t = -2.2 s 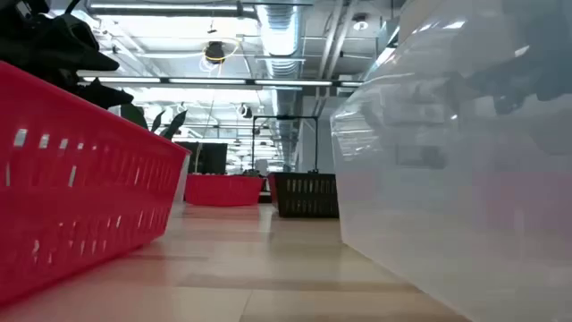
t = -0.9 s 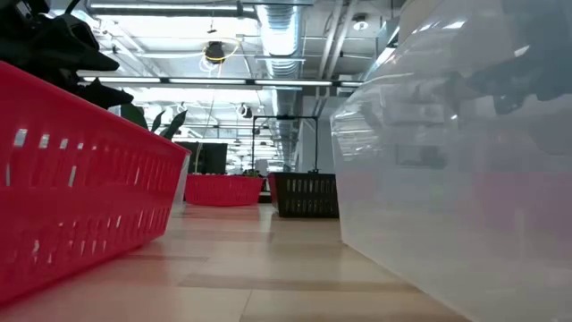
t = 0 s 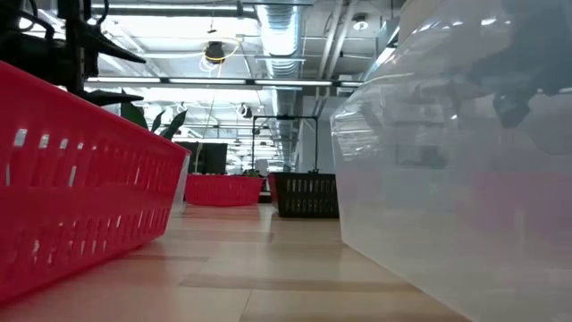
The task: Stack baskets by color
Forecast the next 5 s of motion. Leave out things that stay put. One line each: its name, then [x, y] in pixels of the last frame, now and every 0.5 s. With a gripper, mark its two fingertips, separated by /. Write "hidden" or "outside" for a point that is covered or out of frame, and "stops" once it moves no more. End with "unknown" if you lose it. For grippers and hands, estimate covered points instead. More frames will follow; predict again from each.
robot's left gripper: [143, 99]/[147, 67] [147, 37]/[140, 2] [163, 19]/outside [193, 91]/[208, 84] [191, 150]/[209, 150] [192, 170]/[210, 171] [202, 179]/[208, 179] [206, 156]/[220, 152] [206, 103]/[223, 92] [208, 93]/[225, 81] [211, 91]/[228, 77]
robot's right gripper: [469, 62]/[464, 75] [466, 24]/[460, 40] outside/[440, 9] outside/[418, 15] [405, 4]/[410, 22] [403, 4]/[408, 22] [403, 1]/[407, 20] [391, 19]/[397, 37] [423, 87]/[436, 103] outside outside

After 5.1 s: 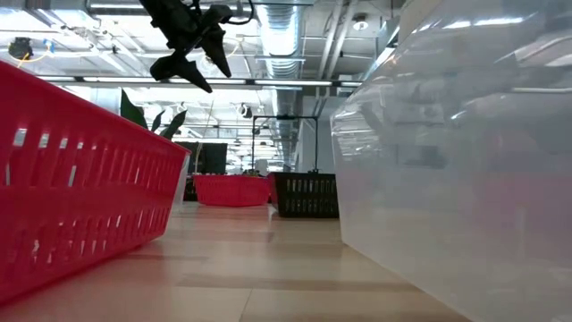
black slotted basket: hidden hidden hidden hidden hidden hidden hidden [308, 156] [309, 175] [309, 188] [309, 188]
robot's right gripper: outside outside outside outside [396, 73]/[397, 74] [321, 132]/[322, 132] [319, 149]/[321, 150] [319, 148]/[324, 151] [321, 148]/[334, 154] [328, 163]/[345, 169] [341, 204]/[356, 205]

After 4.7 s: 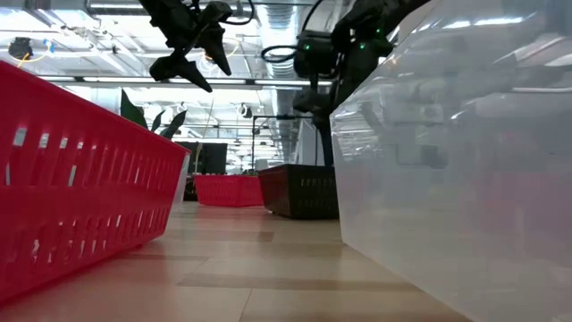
small red slotted basket: [233, 191] [233, 191] [233, 191] [233, 191] [233, 191] [233, 191] [233, 191] [235, 191] [251, 189] [284, 179] [313, 145]
robot's left gripper: [211, 91]/[228, 76] [211, 91]/[228, 76] [208, 92]/[224, 78] [206, 93]/[223, 78] [203, 86]/[220, 68] [210, 115]/[228, 107] [192, 164]/[209, 165] [196, 180]/[208, 179] [219, 178]/[219, 177] [253, 166]/[253, 166] [285, 116]/[285, 116]
robot's right gripper: [326, 178]/[346, 183] [349, 199]/[352, 199] [340, 196]/[345, 197] [315, 183]/[331, 187] [411, 124]/[430, 124] [449, 153]/[468, 150] [453, 135]/[474, 134] [458, 134]/[477, 134] [452, 134]/[469, 134] [421, 131]/[438, 134] [422, 94]/[438, 98]

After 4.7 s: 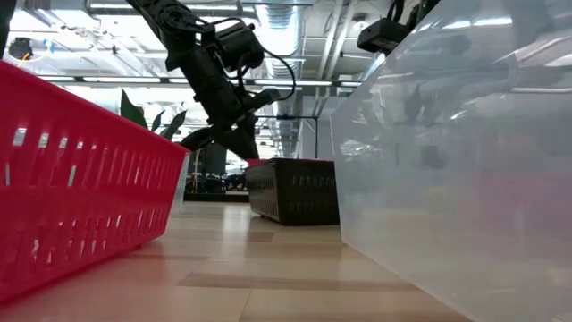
small red slotted basket: [290, 176] [329, 124] [370, 112] [404, 131] [425, 172] [431, 193] [431, 193] [431, 193] [434, 188] [451, 159] [492, 143]
robot's left gripper: [259, 161]/[259, 161] [299, 100]/[299, 100] [350, 102]/[350, 102] [350, 127]/[350, 127] [361, 141]/[368, 136] [375, 71]/[389, 47] outside outside outside outside outside
robot's right gripper: [410, 128]/[426, 132] [448, 68]/[465, 73] [509, 46]/[530, 50] [530, 38]/[551, 44] [536, 36]/[556, 41] [527, 65]/[561, 68] [451, 149]/[490, 163] [466, 181]/[505, 190] [476, 196]/[490, 199] [478, 156]/[480, 156] [533, 116]/[534, 116]

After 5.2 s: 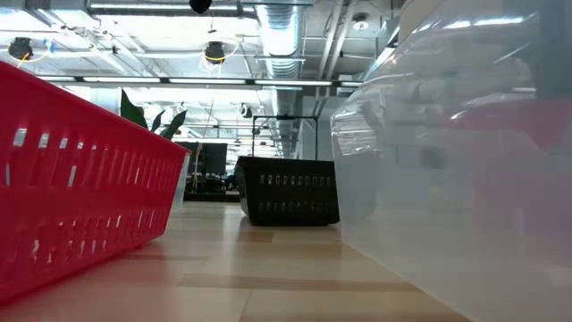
small red slotted basket: [511, 137] [533, 149] [535, 162] [533, 167] [531, 175] [526, 184] [515, 190] [511, 191] [504, 191] [484, 192] [461, 193]
robot's left gripper: outside outside outside outside outside [254, 0]/outside [249, 2]/outside [242, 4]/outside [238, 9]/outside [221, 22]/[234, 4] [151, 52]/[169, 46]
robot's right gripper: [553, 116]/[554, 116] outside [568, 152]/[570, 153] outside outside outside outside outside [529, 188]/[551, 189] [458, 186]/[475, 190] [419, 129]/[431, 135]

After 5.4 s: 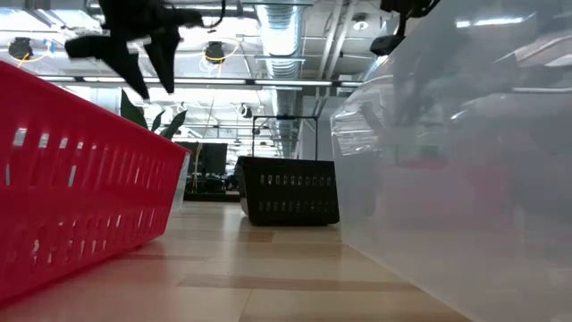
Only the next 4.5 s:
clear plastic bin: [148, 183] [148, 183] [155, 183] [163, 183] [168, 183] stops
clear plastic bin: hidden hidden hidden hidden hidden hidden hidden hidden [343, 112] [301, 39]
robot's left gripper: [149, 103]/[170, 99] [147, 143]/[168, 139] [172, 168]/[193, 165] [201, 165]/[222, 158] [214, 120]/[234, 104] [203, 45]/[214, 24] [184, 44]/[195, 24] [137, 35]/[146, 16] [127, 38]/[137, 19] [126, 40]/[136, 22]
robot's right gripper: [393, 123]/[404, 128] [384, 118]/[394, 124] [385, 119]/[396, 124] [385, 118]/[395, 124] [374, 122]/[384, 126] [354, 160]/[370, 161] [357, 184]/[373, 182] [364, 176]/[365, 175] [311, 88]/[311, 88] outside

